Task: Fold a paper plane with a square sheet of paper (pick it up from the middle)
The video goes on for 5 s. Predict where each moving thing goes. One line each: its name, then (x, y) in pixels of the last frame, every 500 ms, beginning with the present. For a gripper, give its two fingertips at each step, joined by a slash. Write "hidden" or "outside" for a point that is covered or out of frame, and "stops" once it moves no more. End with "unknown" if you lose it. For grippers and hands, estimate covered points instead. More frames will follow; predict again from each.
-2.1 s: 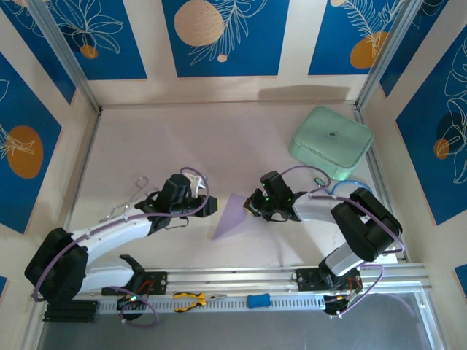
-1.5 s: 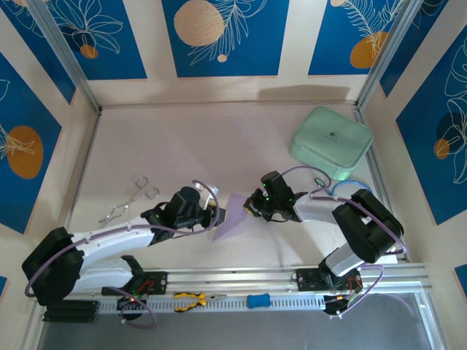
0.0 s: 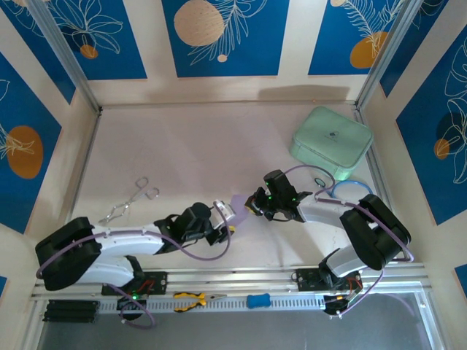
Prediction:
robot's left gripper: (225, 216)/(233, 228) (232, 220)/(240, 232) (230, 221)/(235, 228) (230, 221)/(234, 228) (229, 224)/(232, 228) (230, 221)/(234, 228) (228, 223)/(232, 229) (228, 223)/(233, 229) (231, 225)/(233, 229) stops
robot's right gripper: (247, 205)/(247, 205) (247, 205)/(247, 205) (247, 205)/(247, 206) (247, 205)/(247, 206) (247, 205)/(247, 206) (248, 206)/(248, 207) (248, 206)/(248, 207) (248, 206)/(248, 206) (248, 206)/(248, 206) (254, 199)/(261, 205) (261, 204)/(268, 210)

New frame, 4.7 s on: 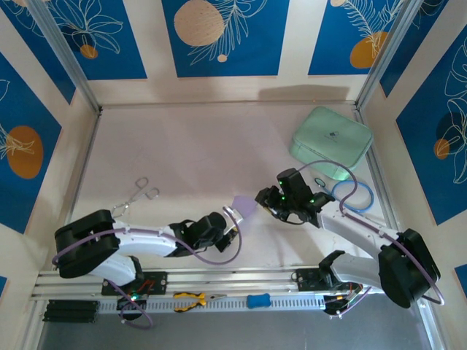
robot's right gripper: (258, 200)/(266, 206) (260, 204)/(267, 210) (247, 206)/(256, 213) (247, 210)/(248, 211) (245, 207)/(245, 208) (244, 207)/(245, 207) (244, 207)/(245, 207) (247, 204)/(250, 207) (262, 202)/(267, 207) (257, 203)/(265, 211) (246, 206)/(253, 213)

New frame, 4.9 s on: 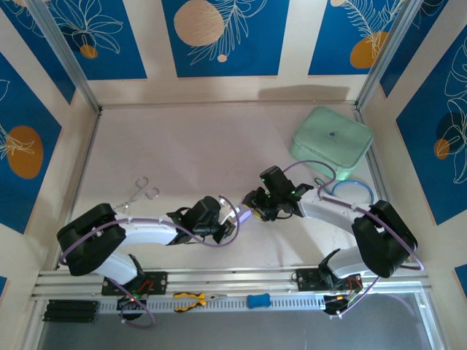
robot's right gripper: (246, 205)/(255, 212) (247, 209)/(249, 211) (246, 207)/(246, 207) (246, 207)/(246, 208) (246, 207)/(246, 207) (246, 206)/(246, 206) (256, 201)/(261, 206) (263, 204)/(268, 210) (246, 203)/(256, 211) (248, 207)/(249, 207) (247, 206)/(248, 206)

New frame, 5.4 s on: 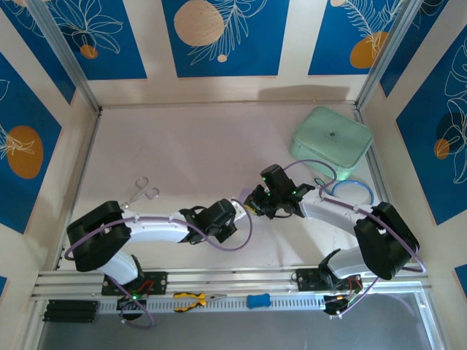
purple folded paper: (242, 209) (248, 210) (251, 209) (248, 203) (247, 201) (245, 201) (243, 202) (241, 203) stops
robot's left gripper: (230, 222)/(230, 223) (236, 227)/(236, 227) (242, 228)/(242, 228) (241, 223)/(241, 223) (239, 220)/(240, 220) (239, 220)/(240, 220) (237, 221)/(237, 220) (235, 220)/(235, 220) (234, 220)/(235, 219) (234, 219)/(235, 219) (232, 222)/(232, 222)
robot's right gripper: (247, 205)/(249, 207) (259, 202)/(266, 210) (261, 211)/(264, 214) (260, 215)/(261, 215) (250, 212)/(251, 212) (245, 206)/(245, 206) (245, 205)/(245, 205) (239, 204)/(240, 204) stops

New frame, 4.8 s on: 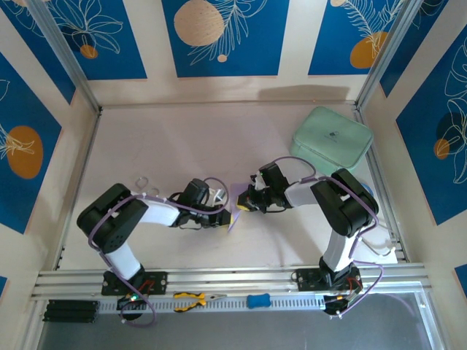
robot's left gripper: (231, 222)/(232, 221) (231, 225)/(231, 225) (230, 229)/(230, 229) (230, 230)/(230, 230) (229, 233)/(229, 233) (229, 233)/(229, 233) (227, 235)/(227, 235) (226, 236)/(227, 236) (222, 233)/(223, 233) (237, 216)/(237, 216) (241, 214)/(242, 214)

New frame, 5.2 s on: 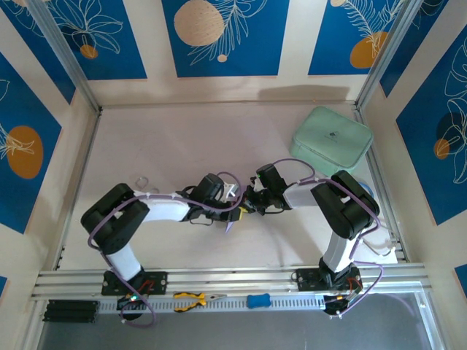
robot's left gripper: (241, 217)/(241, 217) (235, 222)/(236, 222) (224, 234)/(225, 234) (232, 221)/(233, 221) (233, 216)/(233, 216) (238, 215)/(239, 215) stops
robot's right gripper: (237, 206)/(237, 206) (237, 206)/(238, 206) (238, 207)/(238, 207) (238, 207)/(239, 207) (239, 206)/(239, 207) (239, 206)/(239, 207) (251, 198)/(252, 199) (260, 195)/(261, 197) (253, 193)/(253, 194) (240, 199)/(241, 199) (243, 203)/(243, 203)

